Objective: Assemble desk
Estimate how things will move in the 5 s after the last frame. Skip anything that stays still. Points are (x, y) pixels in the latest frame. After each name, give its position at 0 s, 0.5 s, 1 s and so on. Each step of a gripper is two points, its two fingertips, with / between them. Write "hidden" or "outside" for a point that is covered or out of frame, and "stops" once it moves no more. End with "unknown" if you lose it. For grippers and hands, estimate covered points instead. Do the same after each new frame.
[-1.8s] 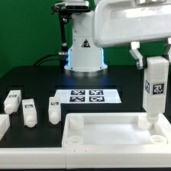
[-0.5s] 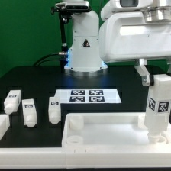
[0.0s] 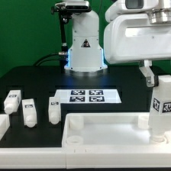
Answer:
white table leg: (162, 108) (162, 111) (163, 114) (164, 113) (164, 113) (163, 113) (161, 113) (159, 113) (160, 113) stops
gripper: (157, 85)/outside (157, 89)/(169, 87) (158, 92)/outside (147, 93)/outside (150, 96)/outside (156, 95)/outside (156, 95)/outside (159, 95)/(169, 98) (159, 94)/outside (152, 94)/outside (150, 100)/outside

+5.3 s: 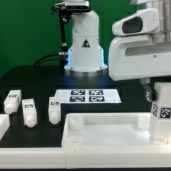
gripper: (156, 100)/outside (154, 99)/outside (155, 98)/(165, 100) (143, 96)/outside (140, 98)/outside (149, 104)/outside (153, 101)/(169, 101) (156, 101)/(169, 103) (157, 100)/outside (146, 100)/outside (149, 101)/outside

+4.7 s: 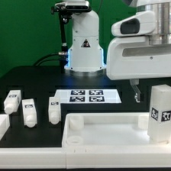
gripper: (145, 101)/outside (152, 100)/outside (155, 99)/outside (156, 98)/(169, 101) (161, 98)/(168, 102) (152, 96)/outside (148, 100)/outside (155, 100)/outside (155, 99)/(167, 103) (157, 99)/(166, 103) (145, 102)/outside

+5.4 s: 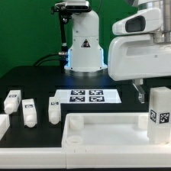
white table leg: (160, 116) (161, 116) (160, 116) (158, 116) (156, 116) stops
white square tabletop: (118, 131) (118, 131) (118, 131) (117, 131) (113, 130) stops
gripper: (149, 100)/outside (155, 101)/outside (154, 99)/(168, 101) (155, 98)/(166, 101) (160, 99)/(160, 103) (160, 95)/(161, 105) (158, 77)/(163, 82) (139, 74)/(150, 77) (121, 76)/(144, 76) (87, 83)/(117, 80) (72, 88)/(104, 85)

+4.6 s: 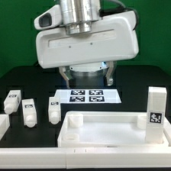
white table leg: (55, 110) (55, 110) (55, 110) (55, 110) (55, 110) (55, 110) (55, 110) (55, 110) (57, 107) (63, 98) (66, 93)
gripper: (77, 86)/(107, 84) (71, 89)/(103, 85) (51, 94)/(80, 92) (48, 99)/(74, 98) (48, 103)/(73, 104) (47, 102)/(73, 100) (41, 105)/(66, 103) (44, 108)/(69, 106) (48, 110)/(63, 109) (53, 102)/(64, 101) (63, 94)/(71, 92)

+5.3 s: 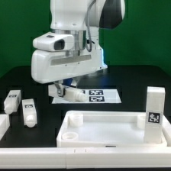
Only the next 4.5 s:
white table leg: (67, 93) (92, 95) (90, 97) (89, 98) (88, 100) stops
gripper: (63, 94)/(71, 92) (91, 96)/(95, 93) (101, 97)/(101, 93) (93, 96)/(90, 92) (95, 101)/(88, 98) (97, 100)/(82, 93) (92, 95)/(85, 87) (88, 95)/(88, 88) (76, 93)/(95, 88) (78, 94)/(100, 91)

